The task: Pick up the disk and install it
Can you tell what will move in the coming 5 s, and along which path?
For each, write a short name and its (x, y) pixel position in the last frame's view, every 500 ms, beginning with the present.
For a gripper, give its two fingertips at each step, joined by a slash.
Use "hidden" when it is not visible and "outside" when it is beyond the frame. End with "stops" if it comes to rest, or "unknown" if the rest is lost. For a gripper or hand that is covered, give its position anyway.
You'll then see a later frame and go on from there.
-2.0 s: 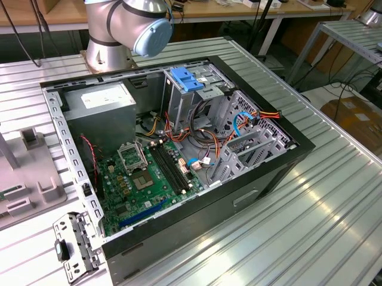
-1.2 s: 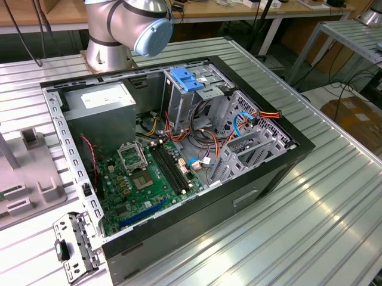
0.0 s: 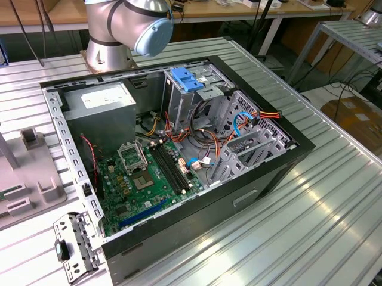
hard disk in blue caddy: (2, 56) (3, 52) (5, 48) (6, 45) (7, 41) (8, 38) (10, 37) (11, 36) (12, 35) stops

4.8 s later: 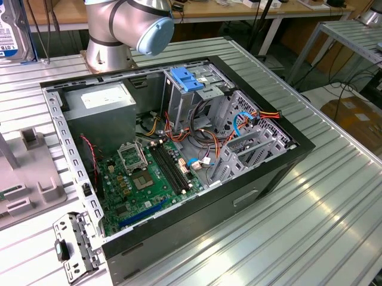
hard disk in blue caddy: (14, 34) (16, 33) (17, 33) (19, 32) (20, 32) (21, 32) stops

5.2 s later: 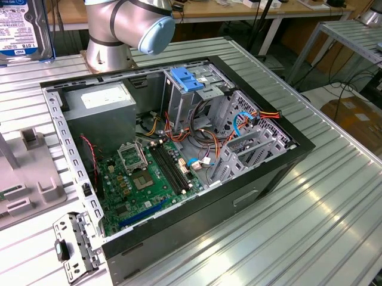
gripper: outside outside outside outside outside outside outside outside/(0, 9) stops

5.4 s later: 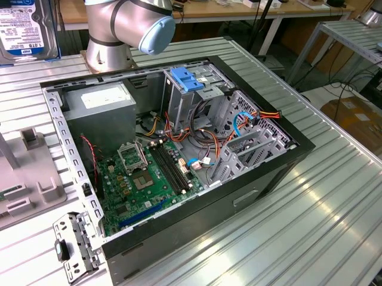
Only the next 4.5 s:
gripper: outside/(3, 9) outside/(5, 9) outside/(11, 10) (9, 1)/(12, 11) (10, 3)/(14, 13) (10, 4)/(14, 14) (11, 5)/(15, 15) stops

